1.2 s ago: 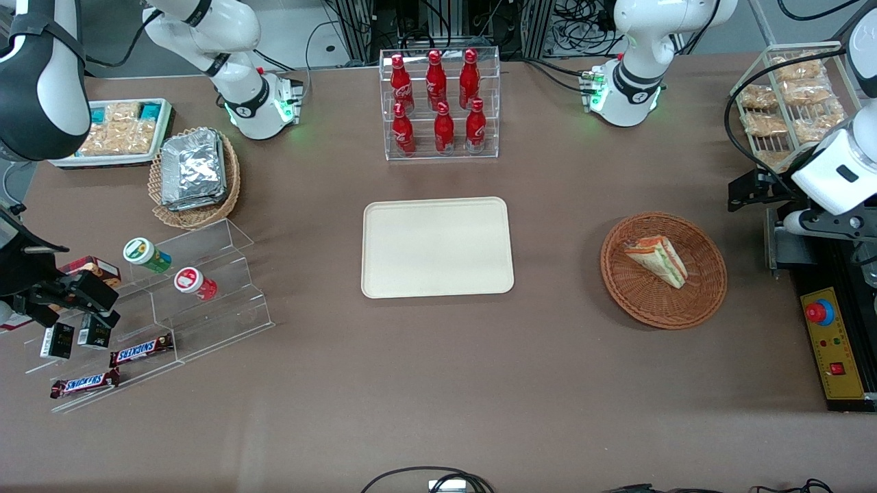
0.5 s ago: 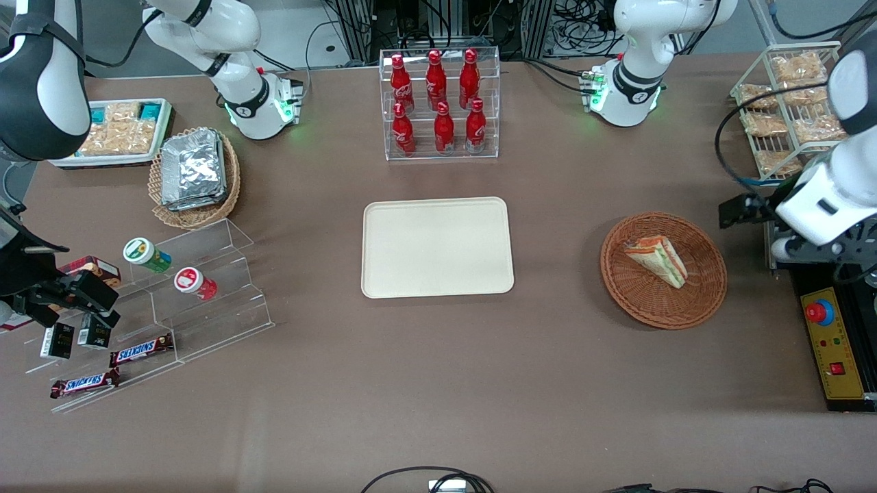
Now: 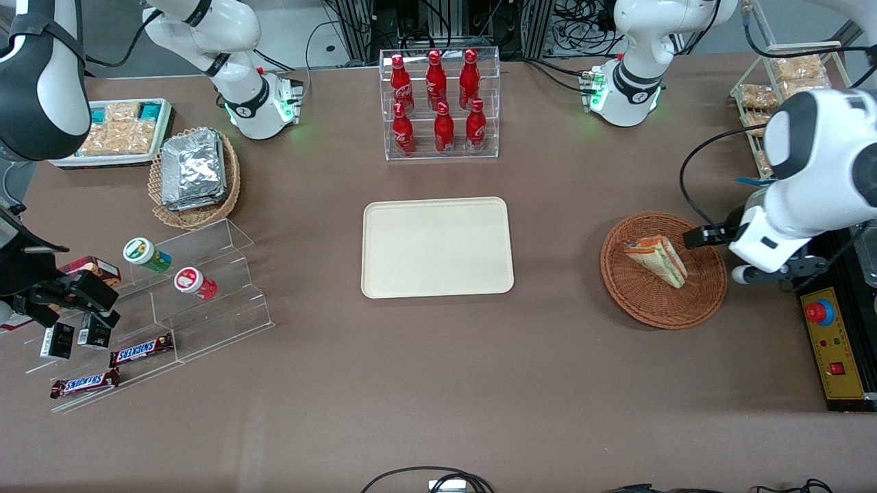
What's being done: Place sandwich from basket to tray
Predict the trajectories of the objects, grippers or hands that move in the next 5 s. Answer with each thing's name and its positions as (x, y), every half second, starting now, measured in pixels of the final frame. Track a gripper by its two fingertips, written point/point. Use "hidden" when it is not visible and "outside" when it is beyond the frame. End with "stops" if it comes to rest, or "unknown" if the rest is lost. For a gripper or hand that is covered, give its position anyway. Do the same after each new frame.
wrapped triangular sandwich: (659, 259) (659, 259) (659, 259) (659, 259) (659, 259) (654, 261) (646, 265) (637, 268) (592, 259) (527, 243) (497, 233)
gripper: (688, 245)/(734, 237) (662, 253)/(700, 239) (652, 259)/(685, 240) (646, 260)/(674, 239) (641, 264)/(667, 242) (647, 260)/(658, 250) (658, 254)/(664, 249) (656, 254)/(664, 251) (566, 241)/(575, 240) (515, 217)/(523, 218) (496, 209)/(503, 211)

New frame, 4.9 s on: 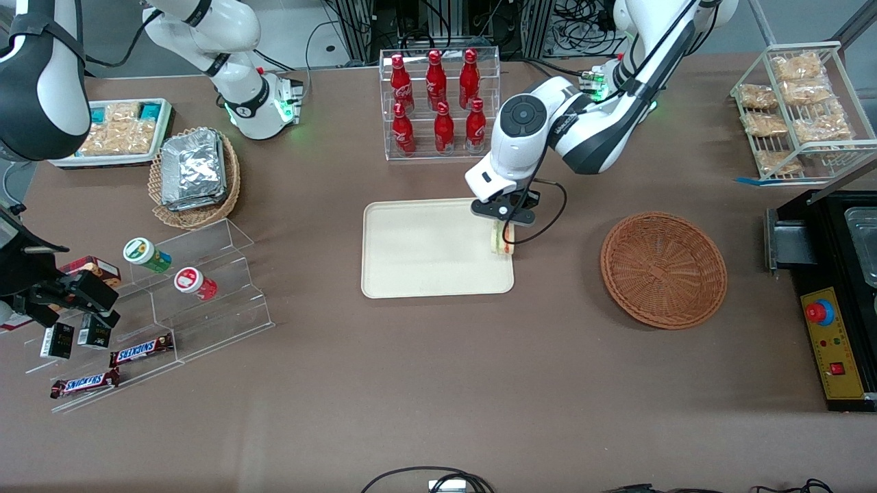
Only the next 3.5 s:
wrapped triangular sandwich: (503, 236) (490, 233) (484, 235) (481, 234) (481, 233) hidden (480, 229) (480, 229)
gripper: (500, 209)/(508, 211) (485, 206)/(492, 208) (480, 215)/(488, 216) (476, 216)/(485, 218) (463, 216)/(495, 221) (473, 242)/(512, 240) (553, 276)/(594, 261) (589, 272)/(634, 258)

